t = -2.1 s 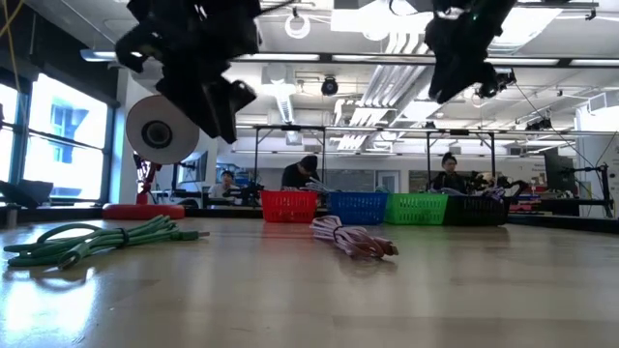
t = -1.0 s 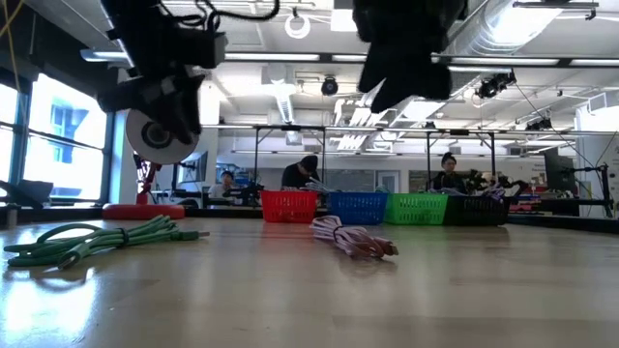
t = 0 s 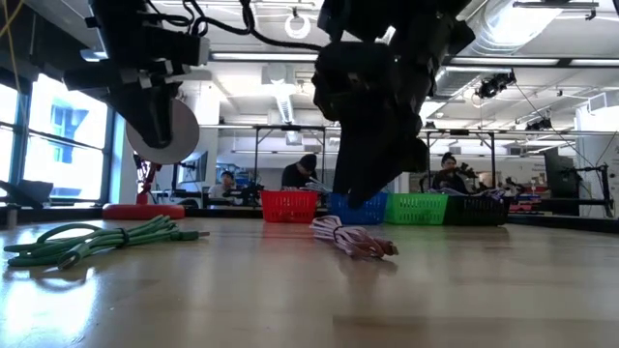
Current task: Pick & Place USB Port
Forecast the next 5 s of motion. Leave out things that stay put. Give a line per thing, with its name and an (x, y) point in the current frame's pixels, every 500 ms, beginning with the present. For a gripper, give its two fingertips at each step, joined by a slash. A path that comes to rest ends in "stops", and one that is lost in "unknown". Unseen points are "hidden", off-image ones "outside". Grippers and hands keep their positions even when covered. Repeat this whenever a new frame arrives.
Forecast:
red coiled USB cable: (352, 238) (349, 239) (345, 240) (333, 235) (337, 206) (381, 85) (412, 25) (405, 9) (390, 3) (368, 7) (363, 10)
robot's left gripper: (168, 137)/(159, 142) (168, 137)/(158, 142) (167, 139)/(157, 144) (163, 142)/(153, 144) (177, 139)/(165, 139) (230, 114)/(219, 113) (307, 34)/(303, 29) outside outside outside outside
robot's right gripper: (337, 190)/(350, 202) (331, 203)/(342, 213) (322, 244)/(333, 253) (327, 257)/(328, 258) (329, 225)/(329, 225) (374, 89)/(374, 89) (397, 16)/(397, 16) outside outside outside outside

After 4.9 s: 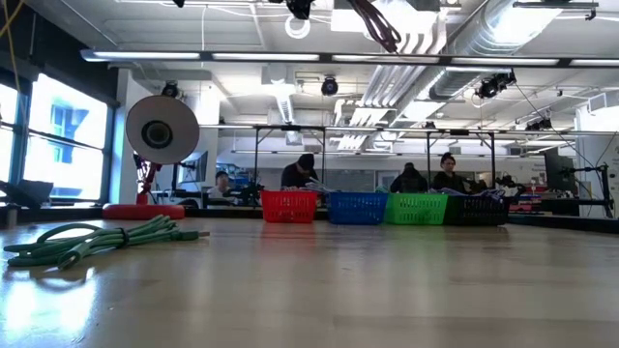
red coiled USB cable: (364, 10) (359, 13) (339, 20) (296, 42) (291, 89) (286, 137) (283, 168) (280, 171) (287, 177) (300, 186) (300, 186)
robot's left gripper: outside outside outside (292, 33)/(292, 34) (291, 95)/(292, 94) (295, 137)/(296, 136) (282, 171)/(284, 171) (279, 178)/(287, 175) (284, 129)/(296, 119) (270, 85)/(277, 74) (204, 39)/(174, 37)
robot's right gripper: outside outside outside/(368, 1) (376, 5)/(374, 14) (374, 11)/(374, 18) (376, 14)/(376, 21) (378, 13)/(377, 22) (382, 19)/(381, 26) (383, 22)/(383, 29) (387, 25)/(386, 33) (388, 32)/(388, 38)

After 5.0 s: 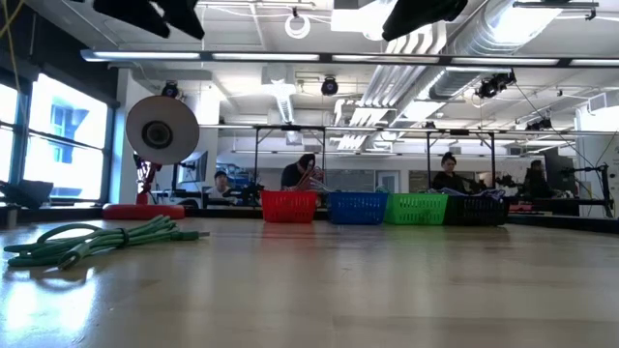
green coiled USB cable: (102, 241) (102, 241) (102, 241) (102, 241) (102, 241) (102, 241) (114, 241) (139, 243) (172, 211) (221, 120) (262, 48)
robot's left gripper: (204, 39)/(174, 37) (159, 47)/(90, 63) (168, 153)/(101, 171) (160, 209)/(87, 217) (159, 229)/(81, 231) (159, 229)/(80, 231) (147, 257)/(67, 258) (127, 259)/(120, 259) (166, 228)/(164, 228) (216, 132)/(215, 132) (289, 34)/(289, 34)
robot's right gripper: (388, 32)/(388, 38) (375, 18)/(377, 29) (374, 13)/(376, 26) (376, 26)/(377, 38) (377, 43)/(377, 54) (381, 38)/(380, 50) (378, 34)/(379, 48) (379, 34)/(379, 48) (379, 34)/(378, 47) (369, 39)/(370, 44) (368, 27)/(376, 25)

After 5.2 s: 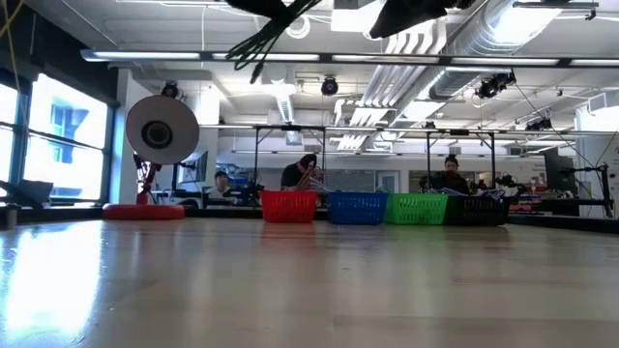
green coiled USB cable: (277, 25) (278, 17) (278, 16) (285, 21) (314, 24) (353, 26) (392, 28) (420, 77) (408, 156) (407, 181) (405, 188)
robot's left gripper: (289, 23)/(289, 23) outside outside outside outside outside outside (272, 22)/(273, 18) (259, 54)/(260, 53) (256, 61)/(256, 60) (254, 65)/(254, 64)
robot's right gripper: (376, 34)/(384, 33) outside outside outside outside outside outside (423, 54)/(424, 54) (395, 139)/(396, 139) (397, 170)/(398, 170) (391, 170)/(405, 170)

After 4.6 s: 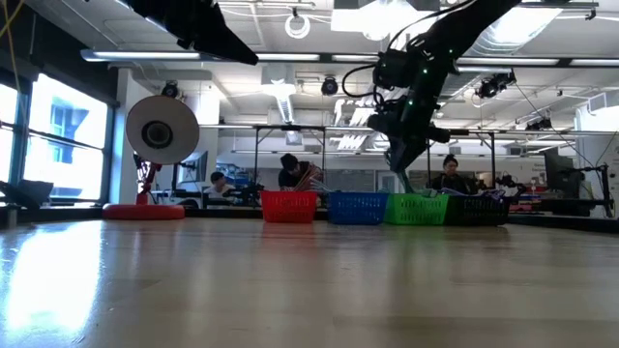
green coiled USB cable: (407, 184) (404, 188) (400, 194) stops
robot's left gripper: (256, 61)/(256, 60) (254, 65)/(253, 64) (251, 68)/(251, 68) (217, 2)/(219, 5) (160, 3)/(160, 3) outside (150, 43)/(150, 43) (154, 73)/(154, 73) (150, 78)/(150, 78) stops
robot's right gripper: (395, 170)/(399, 170) (389, 169)/(405, 169) (394, 166)/(410, 164) (402, 56)/(411, 68) (480, 33)/(480, 38) (512, 47)/(512, 47) (496, 62)/(496, 62) (486, 76)/(486, 76) (499, 58)/(499, 58) (506, 53)/(506, 53) (518, 23)/(518, 23)

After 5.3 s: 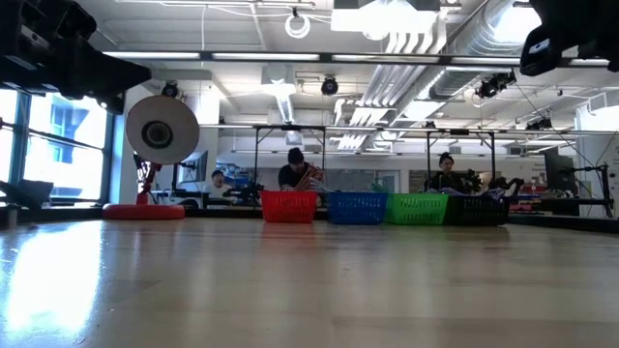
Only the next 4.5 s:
robot's left gripper: (148, 78)/(148, 78) (152, 77)/(152, 77) (152, 77)/(152, 77) (156, 81)/(156, 81) (156, 72)/(156, 72) (156, 82)/(156, 82) (156, 86)/(156, 86) (156, 92)/(156, 92) stops
robot's right gripper: outside (523, 13)/(523, 13) (513, 25)/(513, 25) (502, 34)/(502, 34) (503, 34)/(503, 34) (501, 45)/(501, 45) (492, 78)/(492, 78) stops

